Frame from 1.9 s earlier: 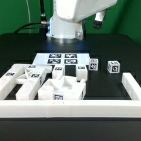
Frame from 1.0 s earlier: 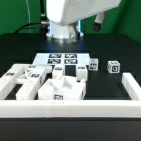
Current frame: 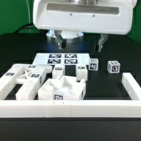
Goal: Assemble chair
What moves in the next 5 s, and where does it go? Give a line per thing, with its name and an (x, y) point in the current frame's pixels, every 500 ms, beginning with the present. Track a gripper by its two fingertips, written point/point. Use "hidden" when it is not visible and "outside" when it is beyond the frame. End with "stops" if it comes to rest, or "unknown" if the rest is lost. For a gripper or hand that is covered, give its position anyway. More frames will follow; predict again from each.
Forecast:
white chair seat: (63, 89) (63, 89) (63, 89) (63, 89) (63, 89) (64, 89) (64, 89) (69, 90) (77, 92) (91, 92) (103, 92)
gripper: (65, 48)/(94, 50) (70, 51)/(97, 55) (68, 69)/(95, 73) (70, 85)/(96, 89) (74, 89)/(94, 93) (84, 91)/(86, 91) (84, 91)/(86, 91) (90, 90)/(92, 90) (94, 91)/(95, 91) (109, 93)/(110, 93) (122, 93)/(123, 93)

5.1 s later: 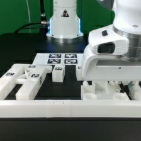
white chair leg: (82, 71) (82, 71) (82, 71) (82, 71) (82, 71) (82, 71) (82, 71) (82, 71) (82, 71) (84, 67) (85, 64)
gripper: (123, 93)/(124, 93) (125, 93)/(126, 93) (114, 81)/(131, 81) (89, 60)/(115, 59) (86, 62)/(111, 61) (77, 64)/(102, 64) (73, 62)/(96, 62) (72, 65)/(94, 65) (72, 74)/(94, 73) (76, 75)/(89, 74) (79, 74)/(88, 74)

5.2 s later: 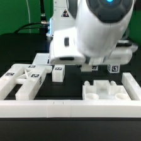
white chair leg: (86, 63) (89, 55) (93, 47) (98, 47) (104, 49) (109, 52) (116, 60) (125, 68) (129, 74) (126, 79) (126, 82)
gripper: (80, 68)/(90, 68) (85, 57)/(96, 57) (86, 52)/(98, 52) (90, 45)/(102, 45) (96, 44)/(110, 43) (100, 45)/(114, 44) (111, 52)/(126, 51) (117, 55)/(131, 54) (125, 65)/(139, 64) (120, 69)/(134, 68) (120, 73)/(133, 72)

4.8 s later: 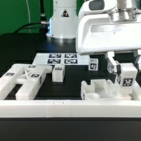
white chair seat: (104, 92) (106, 92) (107, 92) (108, 92) (108, 92) (108, 92) (108, 92) (108, 92) (107, 92) (109, 92) (112, 91)
white chair leg: (126, 82) (126, 82) (125, 83) (125, 83) (125, 83) (125, 83) (125, 83) (127, 82) (127, 82) (128, 82) (129, 82)
gripper: (120, 72)/(133, 71) (122, 74)/(135, 73) (115, 73)/outside (114, 66)/outside (111, 58)/outside (110, 66)/(140, 62) (112, 72)/outside (116, 76)/(139, 73) (121, 75)/(134, 73) (121, 74)/(135, 75) (123, 73)/(136, 76)

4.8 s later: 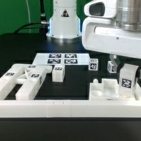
white chair leg: (128, 82) (130, 82) (131, 82) stops
gripper: (122, 73)/(136, 76) (125, 72)/(137, 77) (127, 72)/(136, 78) (133, 72)/(137, 78) (132, 70)/(140, 80) (126, 68)/outside (121, 70)/outside (120, 74)/outside (121, 76)/outside (126, 75)/(140, 75) (126, 75)/(140, 77)

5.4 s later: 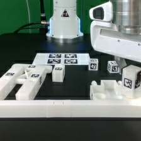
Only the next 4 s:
gripper: (127, 75)/(139, 79) (129, 75)/(137, 80) (134, 75)/(137, 81) (135, 75)/(137, 82) (130, 71)/outside (123, 71)/outside (117, 74)/outside (115, 76)/outside (124, 76)/(138, 75)

